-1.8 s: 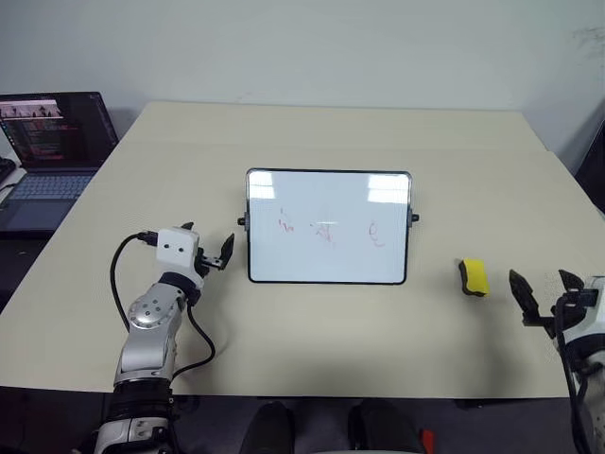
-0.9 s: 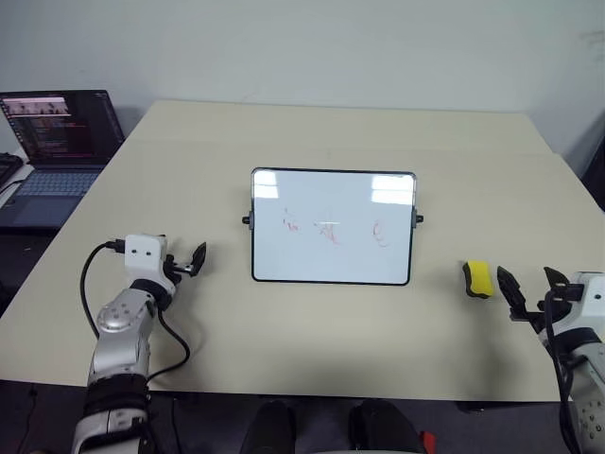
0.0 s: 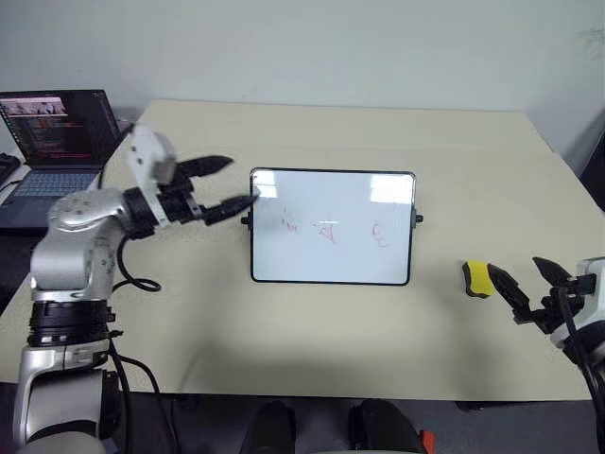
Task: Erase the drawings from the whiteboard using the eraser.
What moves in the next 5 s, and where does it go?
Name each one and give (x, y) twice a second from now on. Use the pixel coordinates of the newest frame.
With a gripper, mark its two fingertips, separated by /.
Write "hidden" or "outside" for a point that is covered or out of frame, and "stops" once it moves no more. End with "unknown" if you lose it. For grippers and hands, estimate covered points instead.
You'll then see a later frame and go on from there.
yellow and black eraser: (474, 277) (474, 277) (474, 277) (474, 277) (474, 277) (474, 277) (474, 277) (444, 264) (373, 237) (316, 217) hidden
left gripper: (233, 160)/(259, 195) (308, 233)/(312, 276) (323, 234)/(324, 279) (337, 235)/(337, 283) (346, 236)/(344, 285) (343, 238)/(343, 286) (334, 235)/(338, 280) (302, 235)/(317, 274) (256, 243)/(278, 275) (230, 243)/(256, 271) (232, 238)/(256, 266)
right gripper: (488, 264)/(533, 257) (485, 268)/(531, 266) (475, 265)/(520, 262) (465, 262)/(509, 258) (456, 260)/(496, 254) (458, 263)/(490, 259) (459, 264)/(486, 262) (429, 255)/(452, 249) (358, 236)/(375, 222) (304, 222)/(316, 202) (285, 219)/(294, 198)

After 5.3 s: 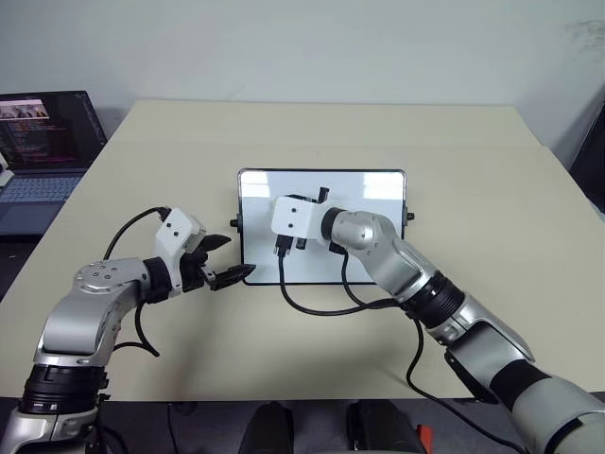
yellow and black eraser: hidden hidden (285, 225) (298, 227) (294, 236) (290, 220) (286, 209) (284, 217) hidden hidden hidden
left gripper: (232, 238)/(255, 266) (236, 244)/(260, 272) (239, 249)/(261, 279) (242, 245)/(264, 273) (242, 243)/(264, 272) (242, 244)/(264, 274) (243, 246)/(266, 276) (245, 247)/(266, 277) (247, 248)/(268, 279) (249, 249)/(269, 281) (253, 252)/(273, 283)
right gripper: (279, 219)/(285, 197) (278, 234)/(281, 211) (276, 234)/(277, 210) (287, 236)/(288, 212) (283, 245)/(283, 222) (278, 228)/(279, 205) (274, 215)/(276, 193) (271, 225)/(274, 202) (271, 228)/(275, 206) (271, 232)/(277, 210) (276, 230)/(283, 208)

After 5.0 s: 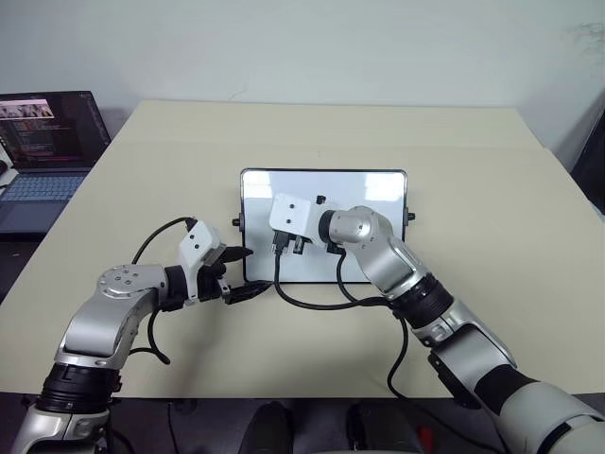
yellow and black eraser: hidden hidden (294, 225) (334, 243) (374, 276) (372, 245) (340, 217) (330, 222) (327, 237) hidden (333, 256)
left gripper: (253, 252)/(273, 283) (254, 252)/(274, 283) (255, 253)/(275, 284) (261, 254)/(280, 285) (267, 254)/(286, 286) (271, 251)/(291, 282) (274, 253)/(294, 284) (274, 257)/(293, 288) stops
right gripper: (276, 230)/(283, 208) (279, 212)/(286, 190) (284, 231)/(293, 210) (319, 246)/(334, 228) (356, 277)/(374, 259) (355, 245)/(373, 228) (328, 222)/(340, 203) (321, 229)/(329, 208) (320, 245)/(323, 223) (309, 242)/(315, 220) (319, 261)/(325, 239)

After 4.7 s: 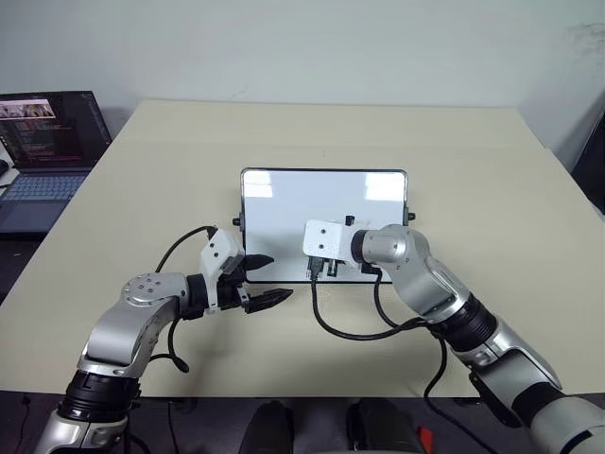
yellow and black eraser: hidden (333, 256) (334, 246) (331, 231) (329, 224) (357, 233) (393, 261) (394, 254) (379, 228) (378, 222) (376, 221)
left gripper: (274, 259)/(293, 290) (275, 261)/(293, 292) (277, 263)/(295, 295) (278, 263)/(295, 296) (278, 263)/(295, 296) (281, 261)/(298, 294) (295, 254)/(309, 290) (307, 251)/(321, 288) (312, 252)/(327, 288) (311, 255)/(326, 291) (312, 256)/(326, 293)
right gripper: (312, 253)/(318, 232) (323, 266)/(330, 244) (323, 252)/(333, 233) (321, 237)/(331, 218) (319, 231)/(329, 211) (340, 236)/(355, 218) (373, 260)/(392, 244) (376, 253)/(394, 237) (363, 230)/(380, 213) (364, 225)/(379, 207) (363, 224)/(377, 205)

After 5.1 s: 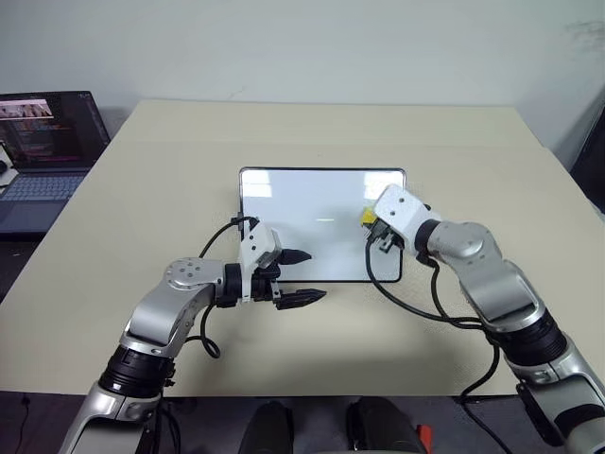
yellow and black eraser: (376, 220) (384, 222) (382, 251) (390, 238) (372, 227) (383, 248) (413, 236) (450, 263) (472, 283) stops
left gripper: (312, 256)/(326, 293) (311, 258)/(326, 294) (310, 258)/(325, 294) (310, 259)/(325, 295) (310, 259)/(324, 295) (312, 258)/(327, 295) (337, 243)/(346, 286) (373, 247)/(376, 294) (384, 248)/(386, 295) (284, 240)/(307, 268) (184, 233)/(227, 240)
right gripper: (363, 224)/(377, 205) (370, 225)/(385, 207) (370, 256)/(382, 237) (379, 244)/(391, 224) (361, 233)/(373, 212) (371, 254)/(383, 234) (394, 234)/(415, 220) (434, 255)/(458, 248) (457, 269)/(486, 267) (453, 268)/(491, 267) (448, 267)/(497, 267)

